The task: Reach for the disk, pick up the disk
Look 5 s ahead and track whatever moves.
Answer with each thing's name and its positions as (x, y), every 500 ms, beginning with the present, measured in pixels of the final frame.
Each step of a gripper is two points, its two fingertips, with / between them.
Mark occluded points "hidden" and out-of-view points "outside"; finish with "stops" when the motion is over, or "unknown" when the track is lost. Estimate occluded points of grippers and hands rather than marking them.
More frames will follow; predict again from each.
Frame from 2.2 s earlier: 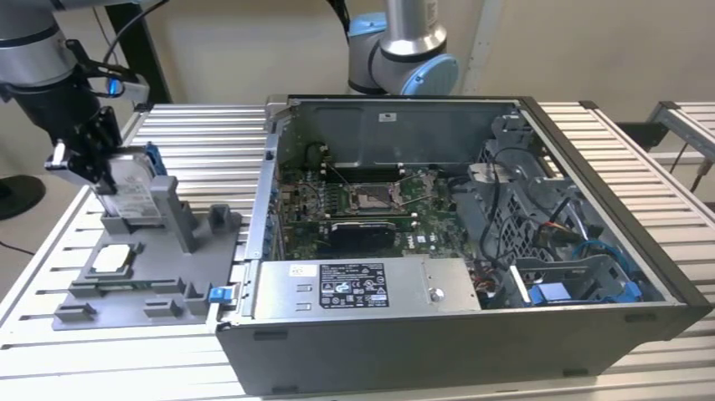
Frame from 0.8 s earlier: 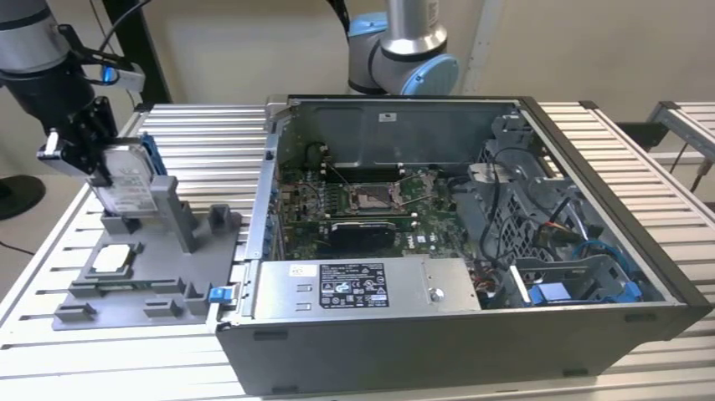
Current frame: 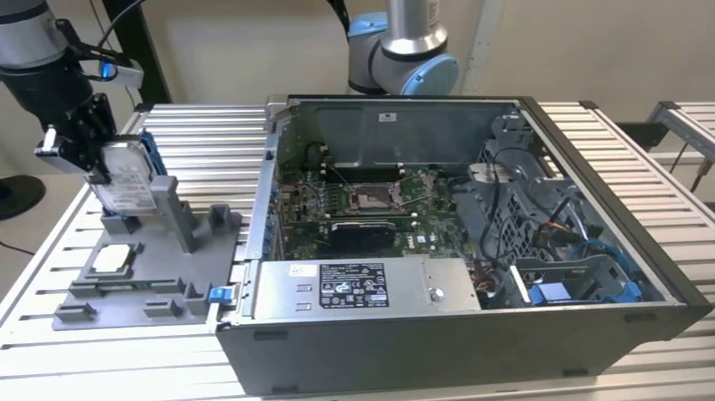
hard disk in blue caddy: (130, 177) (128, 174) (126, 172) (124, 168) (122, 163) (121, 159) (119, 155) (117, 150) (115, 146) (113, 141) (111, 137)
black robot gripper: (99, 182)/(104, 173) (98, 179)/(102, 170) (96, 176)/(100, 167) (93, 172)/(98, 164) (91, 168)/(96, 159) (88, 164)/(93, 155) (85, 160)/(91, 151) (83, 155)/(88, 147) (80, 151)/(86, 142) (77, 146)/(83, 137) (75, 141)/(80, 132)

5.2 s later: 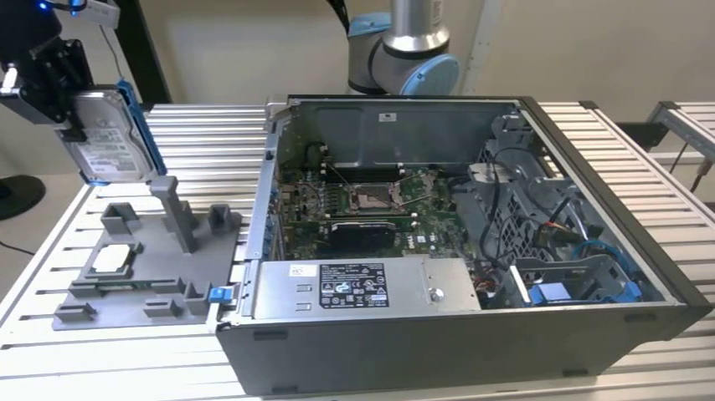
hard disk in blue caddy: (111, 135) (108, 130) (105, 124) (103, 119) (100, 113) (97, 107) (94, 101) (92, 95) (87, 86) (85, 80) (82, 75)
black robot gripper: (74, 139)/(79, 130) (70, 134)/(76, 125) (67, 129)/(73, 120) (64, 124)/(69, 115) (60, 117)/(66, 109) (56, 111)/(63, 102) (53, 104)/(59, 96) (49, 98)/(56, 90) (44, 89)/(50, 81) (40, 84)/(47, 76) (37, 78)/(44, 71)

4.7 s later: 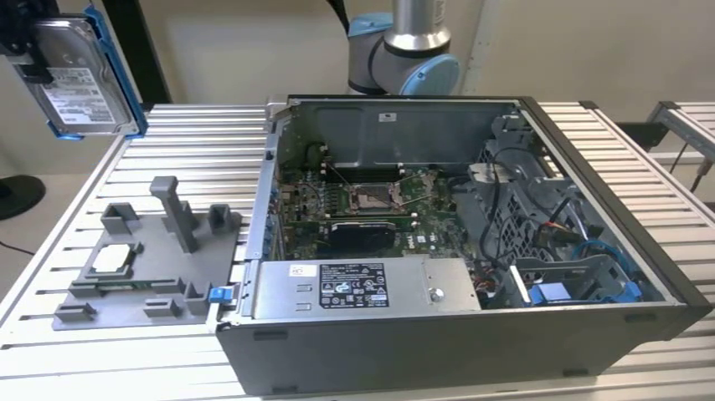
hard disk in blue caddy: (84, 78) (81, 73) (78, 68) (75, 62) (73, 56) (70, 50) (68, 44) (67, 43) (72, 43) (79, 42) (90, 42)
black robot gripper: (39, 81)/(46, 74) (36, 76)/(43, 69) (32, 71)/(40, 63) (29, 66)/(37, 58) (25, 60)/(33, 52) (21, 52)/(30, 45) (18, 46)/(27, 39) (17, 45)/(26, 38) (22, 44)/(31, 37) (29, 43)/(38, 37) (41, 43)/(49, 37)

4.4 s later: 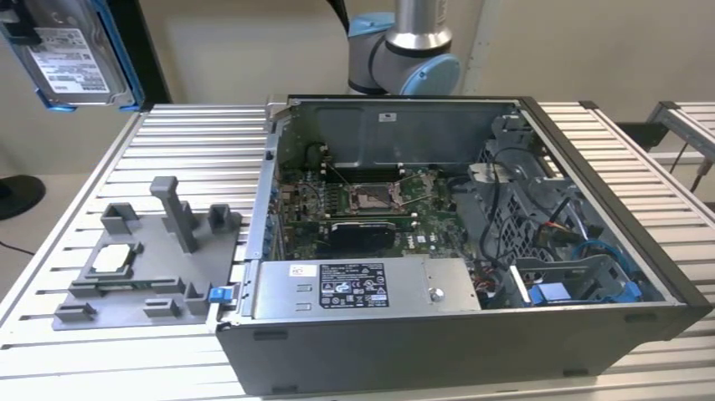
hard disk in blue caddy: (77, 42) (88, 42) (99, 42) (111, 42) (123, 42) (136, 42) (149, 42) (163, 42) (177, 42) (191, 42) (204, 42)
black robot gripper: (27, 43)/(36, 37) (38, 43)/(47, 37) (50, 43)/(58, 37) (63, 43)/(71, 37) (77, 43)/(84, 37) (90, 43)/(97, 37) (105, 43)/(111, 37) (120, 43)/(126, 37) (135, 43)/(141, 37) (151, 43)/(156, 37) (166, 43)/(171, 37)

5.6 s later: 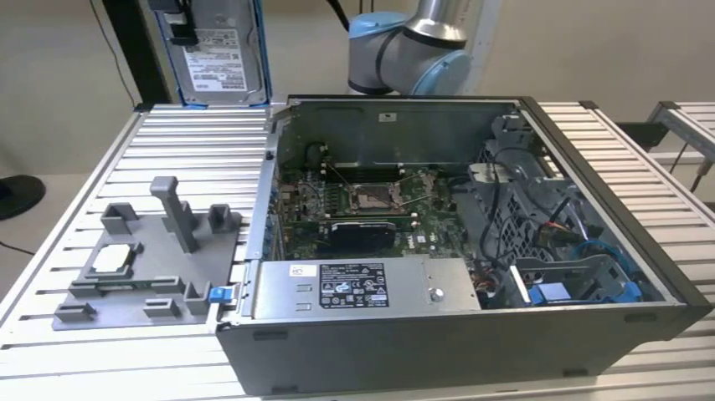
hard disk in blue caddy: (221, 42) (235, 42) (249, 42) (263, 42) (277, 42) (290, 42) (303, 42) (317, 42) (332, 42) (345, 42) (358, 42)
black robot gripper: (184, 43)/(189, 37) (200, 43)/(204, 37) (215, 43)/(219, 37) (231, 43)/(234, 37) (246, 43)/(248, 37) (260, 43)/(262, 37) (273, 43)/(276, 37) (289, 43)/(291, 37) (305, 43)/(306, 37) (320, 43)/(321, 37) (333, 43)/(333, 37)

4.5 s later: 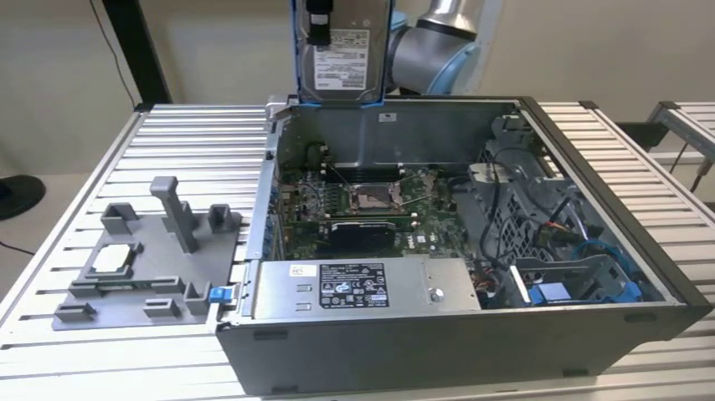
hard disk in blue caddy: (345, 42) (358, 42) (371, 42) (383, 42) (395, 42) (406, 42) (415, 42) (425, 42) (435, 42) (446, 42) (457, 42)
black robot gripper: (320, 43)/(321, 37) (333, 43)/(333, 37) (346, 43)/(346, 37) (360, 43)/(359, 37) (373, 43)/(372, 37) (384, 43)/(383, 37) (394, 43)/(393, 37) (404, 43)/(403, 37) (415, 43)/(413, 37) (426, 43)/(423, 37) (437, 43)/(435, 37)

